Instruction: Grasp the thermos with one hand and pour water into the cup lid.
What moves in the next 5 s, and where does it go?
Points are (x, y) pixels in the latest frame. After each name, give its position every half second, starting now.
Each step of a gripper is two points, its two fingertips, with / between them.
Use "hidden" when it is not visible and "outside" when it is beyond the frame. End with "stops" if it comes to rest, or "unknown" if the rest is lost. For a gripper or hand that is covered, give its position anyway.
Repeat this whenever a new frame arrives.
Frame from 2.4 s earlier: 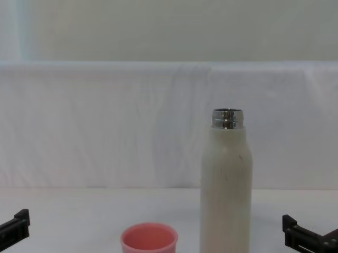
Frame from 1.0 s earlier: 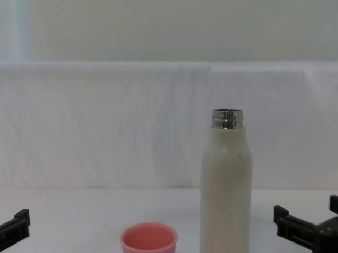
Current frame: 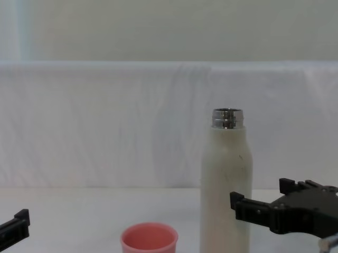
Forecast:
robot's right gripper: (231, 193)/(277, 182) (216, 188)/(261, 177) (211, 183)/(256, 172) (206, 183)/(250, 172) (202, 178)/(247, 170) (200, 176)/(245, 169) (198, 177)/(242, 170) stops

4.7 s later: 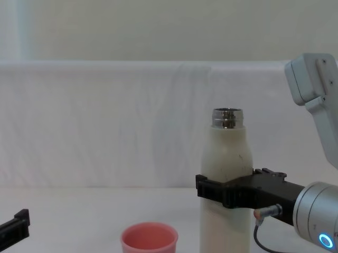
white thermos bottle: (226, 192) (226, 192) (230, 186) (248, 173) (247, 175) (243, 183) (241, 194) (241, 204) (240, 206) (238, 204) (237, 204)
robot's right gripper: (198, 177)/(240, 170) (198, 177)/(240, 170) (200, 173)/(243, 167) (216, 159)/(259, 144) (222, 168)/(261, 139) (208, 187)/(241, 147) (210, 205)/(235, 158) (210, 218)/(229, 167) (212, 222)/(226, 170) (211, 223)/(222, 170) (212, 225)/(221, 172)

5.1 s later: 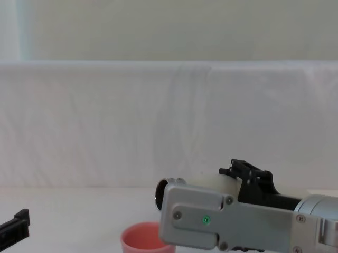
white thermos bottle: (237, 204) (236, 203) (236, 203) (237, 201) (237, 200) (236, 200) (237, 201) (236, 198) (235, 195) stops
robot's right gripper: (213, 226)/(221, 172) (213, 225)/(220, 172) (213, 225)/(218, 172) (216, 225)/(219, 172) (216, 222)/(218, 169) (216, 222)/(216, 170) (217, 223)/(216, 171) (215, 220)/(214, 168) (215, 217)/(213, 165) stops

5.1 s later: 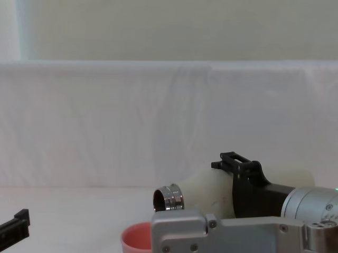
white thermos bottle: (236, 195) (234, 194) (234, 193) (241, 187) (258, 173) (275, 160) (278, 152) (260, 155) (242, 165) (229, 176) (224, 182)
robot's right gripper: (216, 217)/(214, 165) (214, 216)/(212, 164) (215, 217)/(212, 165) (217, 213)/(216, 161) (222, 191)/(234, 140) (246, 166)/(272, 120) (250, 152)/(290, 123) (230, 144)/(270, 129) (214, 146)/(253, 140) (202, 158)/(240, 152) (197, 165)/(236, 159)

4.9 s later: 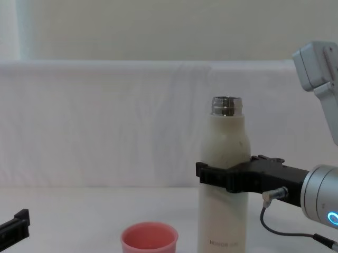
white thermos bottle: (224, 182) (223, 185) (221, 188) (220, 190) (220, 191) (220, 191) (220, 191) (223, 190) stops
robot's right gripper: (197, 164)/(236, 158) (196, 168)/(235, 163) (194, 173)/(233, 167) (194, 174)/(232, 168) (193, 175)/(233, 168) (192, 174)/(232, 168) (192, 172)/(233, 165) (204, 174)/(244, 166) (214, 174)/(255, 167) (220, 197)/(263, 187) (205, 227)/(249, 214)

